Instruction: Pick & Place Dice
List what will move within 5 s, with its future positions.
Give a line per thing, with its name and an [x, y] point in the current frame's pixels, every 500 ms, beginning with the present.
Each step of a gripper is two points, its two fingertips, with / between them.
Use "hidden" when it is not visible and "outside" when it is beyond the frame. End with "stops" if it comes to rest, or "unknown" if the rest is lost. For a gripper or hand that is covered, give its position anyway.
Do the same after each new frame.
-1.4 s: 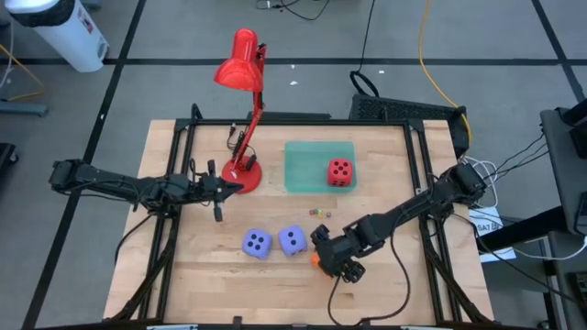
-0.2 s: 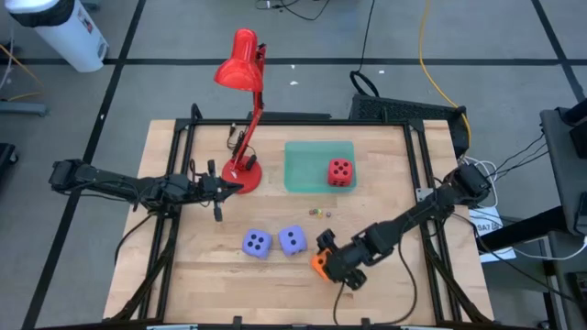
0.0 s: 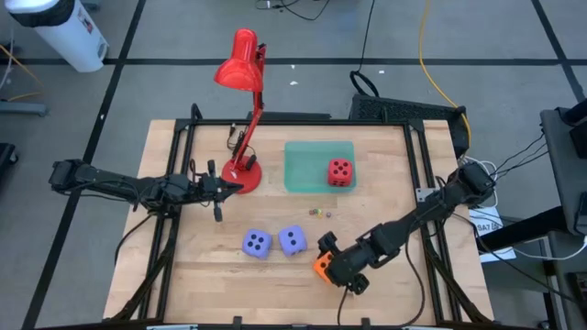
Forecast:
orange die: [327, 268] [327, 268] [327, 268] [327, 269] [327, 269] [325, 269] [318, 266] [294, 241] [291, 179] [299, 174] [307, 168]
robot's right gripper: [334, 283]/[318, 260] [333, 272]/[318, 249] [335, 276]/[320, 253] [336, 278]/[321, 255] [336, 278]/[322, 256] [332, 278]/[321, 255] [328, 283]/[318, 259] [293, 245]/[290, 217] [292, 181]/[293, 157] [302, 178]/[302, 155] [304, 174]/[306, 151]

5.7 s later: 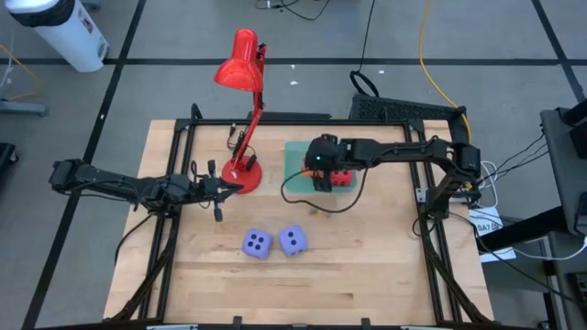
orange die: [315, 166] [305, 165] [304, 167] [303, 169] [301, 167] [300, 164] [301, 163] [304, 164] [306, 165] [306, 168] [308, 171]
robot's left gripper: [244, 187]/[244, 188] [244, 187]/[244, 188] [244, 187]/[244, 188] [244, 187]/[244, 188] [244, 187]/[244, 188] [244, 186]/[244, 187] [244, 184]/[244, 186] [244, 185]/[244, 186] [244, 185]/[244, 186] [255, 187]/[255, 188] [286, 188]/[286, 188]
robot's right gripper: [311, 175]/[315, 152] [301, 175]/[304, 152] [298, 172]/[303, 149] [296, 170]/[302, 147] [295, 173]/[300, 150] [296, 172]/[301, 150] [296, 171]/[302, 149] [296, 172]/[301, 150] [301, 174]/[304, 152] [303, 177]/[304, 155] [304, 181]/[306, 159]

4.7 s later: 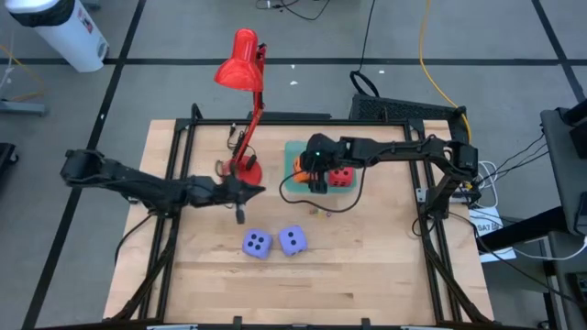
robot's left gripper: [266, 190]/[266, 190] [292, 185]/[292, 185] [293, 178]/[293, 178] [295, 168]/[295, 168] [300, 171]/[300, 171] [265, 169]/[265, 169] [246, 180]/[246, 180] stops
robot's right gripper: [302, 180]/[303, 157] [306, 181]/[306, 158] [304, 180]/[302, 156] [296, 178]/[295, 154] [298, 170]/[301, 146] [309, 178]/[311, 152] [328, 208]/[325, 181] [328, 210]/[325, 184] [317, 217]/[316, 190] [295, 229]/[294, 202] [293, 247]/[287, 220]

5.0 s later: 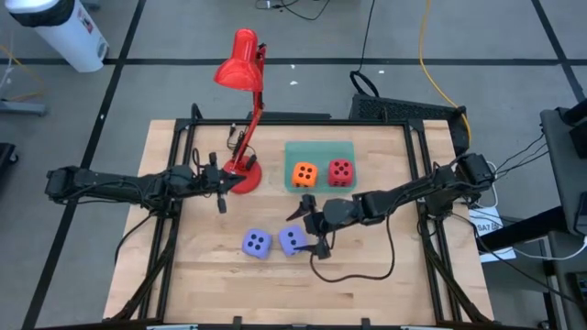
purple die: [293, 240] [293, 240] [291, 241] [291, 239] [291, 238] [291, 237] [291, 237] [290, 233] [289, 229] [292, 217] [307, 175]
robot's right gripper: [293, 247]/[287, 220] [294, 246]/[289, 221] [294, 246]/[290, 222] [293, 241]/[290, 216] [295, 243]/[289, 218] [295, 244]/[288, 220] [295, 246]/[288, 223] [288, 246]/[281, 223] [289, 245]/[283, 224] [291, 228]/[287, 205] [322, 165]/[330, 141]

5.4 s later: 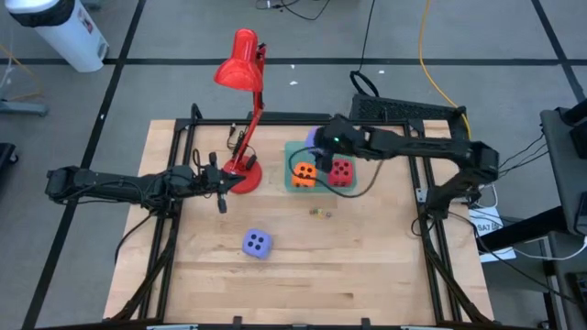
purple die: [319, 142] [316, 153] [311, 157] [306, 158] stops
robot's left gripper: [246, 177]/[246, 178] [246, 177]/[246, 178] [247, 177]/[247, 177] [260, 172]/[260, 172] [249, 162]/[249, 162] [248, 167]/[248, 168] [249, 179]/[249, 179] [250, 188]/[250, 188] [241, 218]/[240, 218] [235, 234]/[235, 235] [249, 243]/[249, 243]
robot's right gripper: [311, 150]/[320, 130] [308, 159]/[316, 140] [305, 166]/[308, 144] [301, 166]/[302, 143] [309, 160]/[311, 141] [333, 167]/[334, 161] [339, 168]/[339, 167] [337, 177]/[337, 177] [336, 183]/[336, 182] stops

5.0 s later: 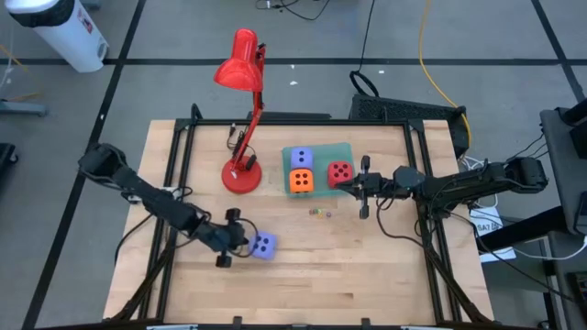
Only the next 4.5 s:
purple die: [262, 245] [277, 249] [282, 249] stops
robot's left gripper: [249, 243]/[249, 243] [263, 245]/[263, 246] [271, 248]/[271, 248] [259, 223]/[259, 224] [252, 198]/[252, 198] [246, 199]/[246, 199] [247, 198]/[247, 199] [253, 229]/[252, 230] [260, 263]/[260, 263] [268, 273]/[268, 274]
robot's right gripper: [335, 184]/[335, 183] [335, 182]/[335, 182] [335, 183]/[335, 183] [334, 185]/[334, 185] [323, 203]/[323, 200] [305, 225]/[304, 220] [290, 245]/[283, 229] [279, 225]/[279, 216] [305, 190]/[305, 190] [310, 189]/[310, 189]

